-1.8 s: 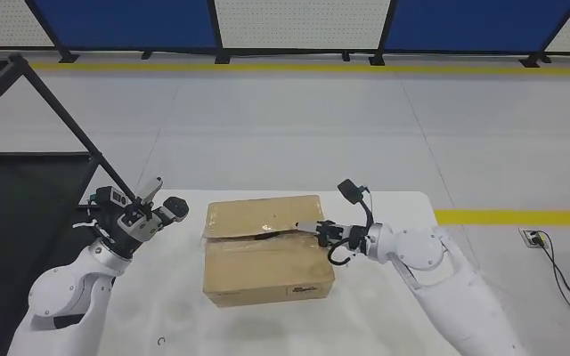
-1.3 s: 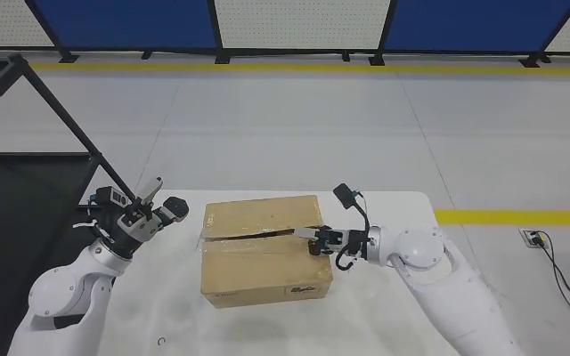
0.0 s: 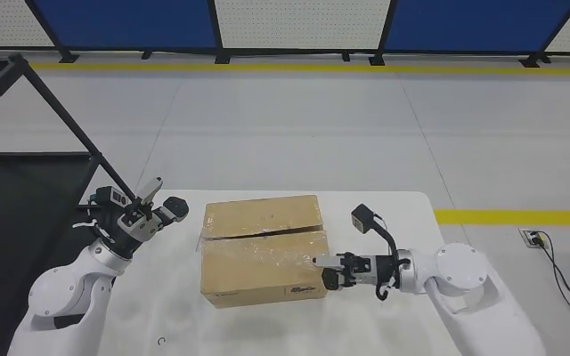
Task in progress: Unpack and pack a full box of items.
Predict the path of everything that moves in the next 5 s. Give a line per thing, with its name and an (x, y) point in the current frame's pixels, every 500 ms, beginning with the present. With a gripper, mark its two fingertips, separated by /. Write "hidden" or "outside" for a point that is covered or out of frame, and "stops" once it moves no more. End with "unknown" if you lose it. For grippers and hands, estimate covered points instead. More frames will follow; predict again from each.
clear tape strip: (263, 252) (263, 252) (263, 252) (263, 252) (259, 251) (254, 250) (248, 249) (243, 248) (237, 247) (231, 246) (225, 246)
robot's right gripper: (315, 259)/(325, 276) (311, 266)/(325, 270) (314, 288)/(341, 246) (308, 303)/(323, 239) (323, 286)/(339, 227) (316, 273)/(321, 223) (314, 276)/(313, 229) (303, 255)/(302, 244) (296, 235)/(296, 235) (282, 233)/(282, 232) (247, 219)/(247, 219)

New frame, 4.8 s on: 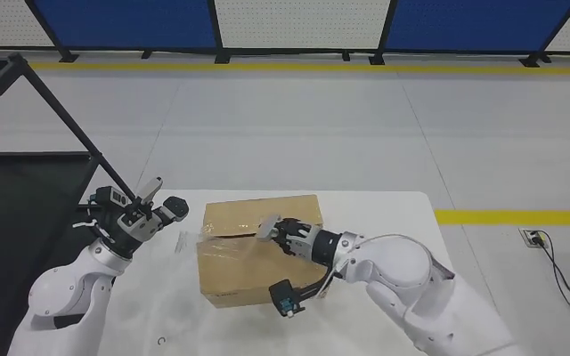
clear tape strip: (228, 246) (220, 248) (213, 250) (207, 254) (205, 259) (204, 262) (188, 263) (167, 263) (173, 227) (187, 212) (207, 211)
robot's left gripper: (184, 203)/(156, 178) (184, 203)/(156, 178) (184, 203)/(156, 178) (184, 203)/(156, 178) (184, 203)/(156, 178) (184, 203)/(156, 178) (184, 203)/(156, 178) (184, 203)/(156, 178) (184, 203)/(156, 178) (168, 195)/(132, 173) (169, 196)/(131, 174)
robot's right gripper: (259, 226)/(259, 226) (234, 215)/(233, 214) (227, 216)/(227, 216) (225, 217)/(225, 217) (211, 222)/(211, 222) (193, 227)/(192, 227) (174, 232)/(173, 232) (150, 243)/(150, 243) (153, 198)/(153, 198) (206, 181)/(206, 181) (222, 170)/(221, 169)

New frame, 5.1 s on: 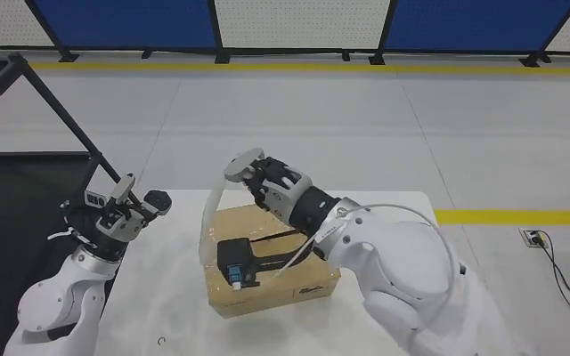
clear tape strip: (211, 211) (225, 208) (233, 203) (235, 197) (244, 193) (247, 194) (250, 196) (245, 196) (249, 197) stops
robot's left gripper: (166, 196)/(127, 175) (166, 204)/(146, 193) (175, 221)/(163, 222) (191, 241)/(199, 269) (192, 240)/(202, 265) (199, 238)/(218, 271) (207, 235)/(240, 278) (227, 233)/(251, 264) (243, 250)/(243, 251) (228, 239)/(246, 261) (219, 230)/(254, 275)
robot's right gripper: (233, 161)/(233, 161) (256, 161)/(256, 161) (254, 159)/(255, 158) (271, 147)/(271, 146) (277, 149)/(277, 148) (288, 149)/(288, 149) (289, 153)/(289, 152) (278, 156)/(279, 156) (285, 152)/(285, 152) stops

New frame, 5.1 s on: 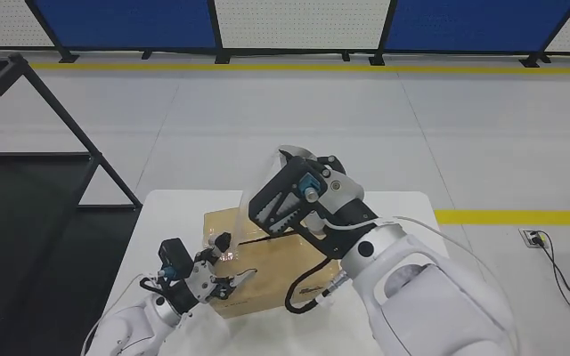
clear tape strip: (249, 196) (253, 196) (255, 195) (261, 190) (260, 190) (252, 198) (245, 207) (236, 211) (227, 211) (217, 211) (217, 212)
robot's left gripper: (224, 231)/(256, 275) (238, 233)/(252, 251) (233, 230)/(248, 249) (177, 233)/(200, 250) (208, 247)/(207, 256) (218, 234)/(232, 243) (211, 230)/(227, 232) (198, 228)/(200, 226) (171, 240)/(147, 230) (176, 246)/(134, 234) (182, 238)/(136, 223)
robot's right gripper: (283, 151)/(284, 150) (283, 153)/(283, 152) (287, 153)/(287, 152) (289, 149)/(290, 148) (285, 152)/(286, 152) (276, 165)/(277, 164) (265, 169)/(265, 168) (256, 172)/(256, 171) (232, 176)/(233, 175) (223, 176)/(223, 176) (231, 178)/(231, 177)

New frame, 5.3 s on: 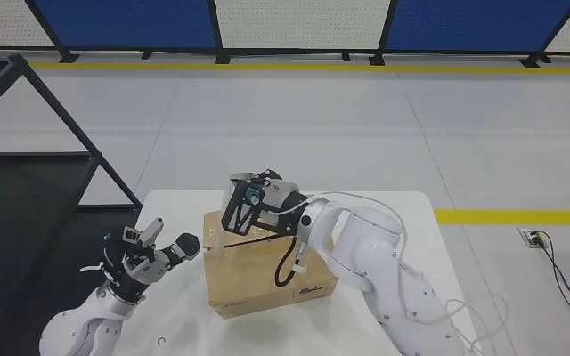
clear tape strip: (222, 214) (226, 213) (231, 212) (242, 216) (252, 226) (263, 233) (271, 234) (273, 240) (270, 243) (258, 230) (250, 219)
robot's left gripper: (197, 240)/(156, 220) (218, 239)/(190, 214) (215, 246)/(192, 221) (217, 246)/(196, 220) (221, 246)/(203, 220) (221, 247)/(203, 220) (222, 247)/(204, 220) (223, 249)/(206, 222) (219, 247)/(199, 221) (208, 238)/(178, 215) (211, 231)/(177, 209)
robot's right gripper: (235, 179)/(235, 178) (239, 179)/(239, 178) (251, 174)/(251, 173) (269, 178)/(270, 178) (282, 192)/(282, 192) (295, 207)/(304, 190) (311, 213)/(325, 190) (320, 227)/(340, 193) (316, 230)/(346, 181) (305, 187)/(308, 183) (261, 178)/(261, 177)

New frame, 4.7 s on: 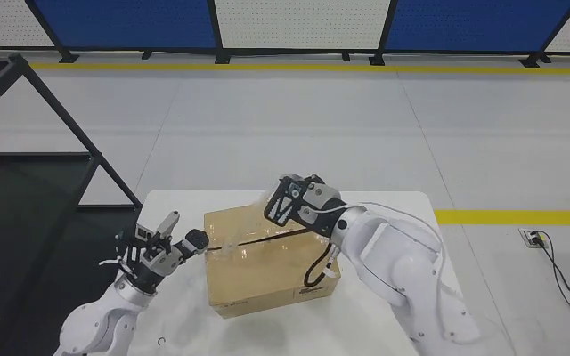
clear tape strip: (251, 221) (250, 218) (248, 216) (236, 201) (237, 197) (241, 187) (236, 180) (233, 177) (238, 179) (238, 176) (232, 192)
robot's left gripper: (205, 235)/(173, 212) (227, 236)/(204, 210) (232, 241)/(216, 214) (225, 243)/(208, 217) (220, 242)/(205, 221) (221, 237)/(210, 218) (220, 237)/(195, 217) (229, 227)/(216, 211) (225, 213)/(225, 213) (194, 212)/(194, 212) (174, 199)/(174, 199)
robot's right gripper: (283, 180)/(283, 180) (261, 176)/(261, 175) (268, 166)/(269, 165) (265, 162)/(265, 162) (261, 158)/(262, 158) (261, 152)/(261, 152) (258, 133)/(259, 133) (252, 133)/(253, 133) (259, 133)/(260, 132) (287, 151)/(295, 140) (313, 189)/(366, 135)

